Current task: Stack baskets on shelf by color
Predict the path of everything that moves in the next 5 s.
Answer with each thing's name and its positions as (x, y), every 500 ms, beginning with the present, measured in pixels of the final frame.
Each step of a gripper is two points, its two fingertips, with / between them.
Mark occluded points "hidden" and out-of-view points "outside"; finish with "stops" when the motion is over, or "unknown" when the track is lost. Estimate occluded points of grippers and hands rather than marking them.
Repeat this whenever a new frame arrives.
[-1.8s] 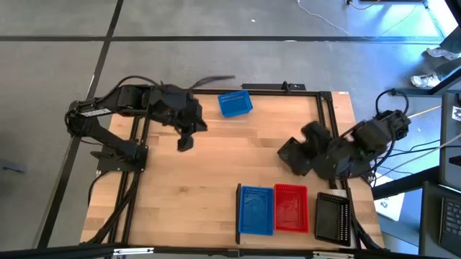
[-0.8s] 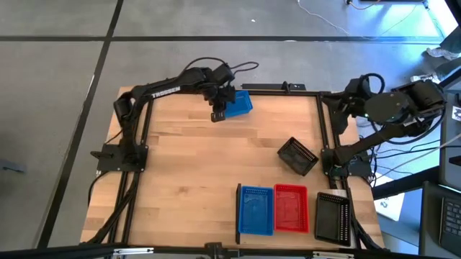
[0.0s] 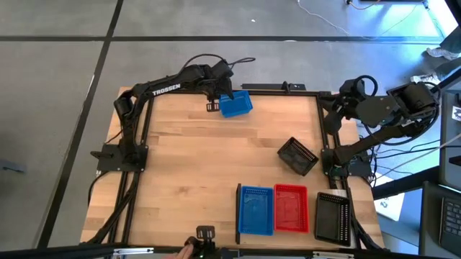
blue plastic basket: (235, 104) (235, 104) (235, 104) (235, 104) (235, 104) (235, 103) (234, 102) (234, 97) (243, 98) (252, 99) (258, 99)
robot's left gripper: (217, 92)/(218, 94) (218, 92)/(218, 93) (226, 102)/(226, 104) (226, 108)/(226, 110) (229, 112)/(229, 114) (227, 113)/(227, 116) (224, 112)/(224, 114) (225, 104)/(225, 104) (237, 93)/(237, 93) (243, 99)/(243, 99) (243, 100)/(243, 100)
robot's right gripper: (316, 101)/(319, 98) (315, 101)/(317, 99) (315, 101)/(317, 99) (315, 101)/(317, 99) (315, 101)/(317, 99) (315, 101)/(317, 99) (316, 100)/(318, 97) (314, 101)/(317, 99) (307, 100)/(309, 96) (282, 99)/(284, 96) (273, 94)/(275, 91)

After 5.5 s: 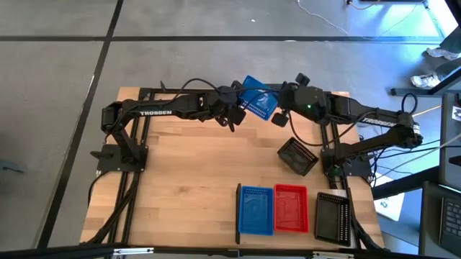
blue plastic basket: (257, 98) (258, 100) (258, 101) (258, 100) (258, 100) (259, 101) (262, 96) (267, 94) (269, 109) (266, 145) (267, 180)
robot's left gripper: (243, 100)/(243, 100) (244, 102)/(244, 102) (243, 101)/(243, 101) (244, 97)/(243, 99) (245, 98)/(244, 101) (248, 105)/(247, 108) (249, 112)/(248, 115) (233, 98)/(235, 102) (210, 95)/(211, 99) (204, 115)/(203, 119) (204, 116)/(203, 120)
robot's right gripper: (272, 93)/(274, 90) (271, 95)/(273, 92) (269, 97)/(269, 97) (269, 97)/(269, 97) (269, 96)/(269, 96) (272, 95)/(272, 95) (275, 92)/(275, 92) (280, 89)/(280, 89) (286, 108)/(286, 108) (277, 152)/(277, 152) (281, 188)/(281, 188)

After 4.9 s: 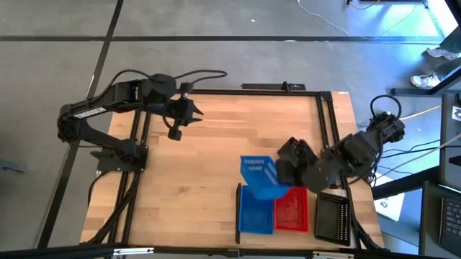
blue plastic basket: (265, 178) (272, 191) (272, 193) (269, 199) (267, 198) (264, 197) (262, 197) (261, 199) (259, 201) stops
robot's right gripper: (279, 182)/(279, 182) (288, 195)/(288, 195) (286, 196)/(287, 196) (284, 203)/(284, 203) (281, 201)/(282, 201) (278, 198)/(280, 198) (280, 203)/(282, 203) (277, 200)/(277, 200) (273, 198)/(277, 199) (271, 198)/(275, 199) (276, 202)/(280, 203)

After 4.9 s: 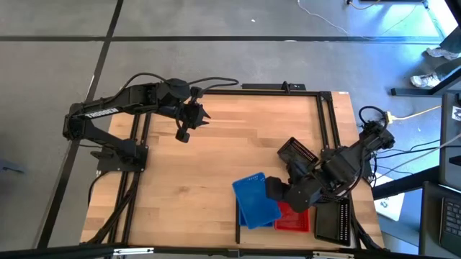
robot's left gripper: (210, 118)/(209, 122) (210, 118)/(209, 122) (211, 129)/(209, 133) (223, 163)/(220, 166) (240, 172)/(237, 175) (238, 182)/(235, 185) (240, 185)/(237, 187) (241, 183)/(238, 186) (245, 182)/(242, 185) (246, 175)/(243, 178) (236, 147)/(234, 150)
robot's right gripper: (275, 199)/(279, 200) (269, 198)/(272, 199) (244, 178)/(247, 177) (265, 169)/(268, 168) (287, 154)/(290, 152) (289, 153)/(291, 151) (288, 153)/(291, 151) (288, 153)/(291, 151) (290, 159)/(292, 157) (286, 164)/(288, 161) (269, 172)/(270, 167)

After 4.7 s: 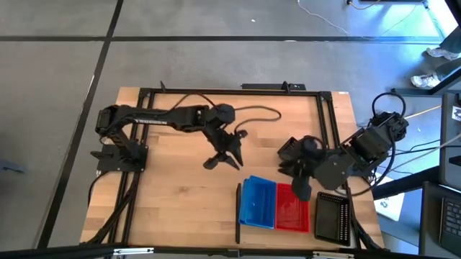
robot's left gripper: (242, 166)/(240, 169) (231, 138)/(230, 142) (225, 134)/(224, 138) stops
robot's right gripper: (279, 170)/(280, 166) (264, 173)/(263, 168) (257, 175)/(256, 171) (259, 179)/(259, 175) (258, 179)/(258, 175) (255, 181)/(255, 178) (255, 181)/(255, 181) (256, 177)/(256, 176) (263, 178)/(263, 178) (259, 175)/(259, 175) (259, 177)/(259, 176)

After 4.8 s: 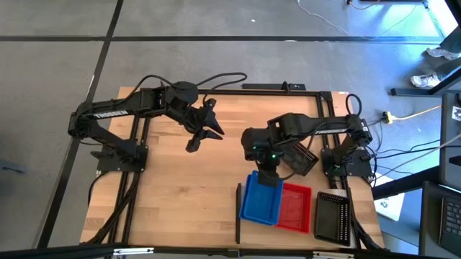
blue plastic basket: (262, 198) (261, 202) (260, 205) stops
robot's right gripper: (261, 177)/(261, 176) (258, 183)/(258, 180) (256, 182)/(256, 178) (256, 159)/(257, 155) (261, 173)/(262, 169) (259, 177)/(259, 174) (256, 172)/(257, 168) (256, 179)/(256, 175) (258, 184)/(258, 181) (269, 150)/(271, 146) (294, 130)/(297, 127)

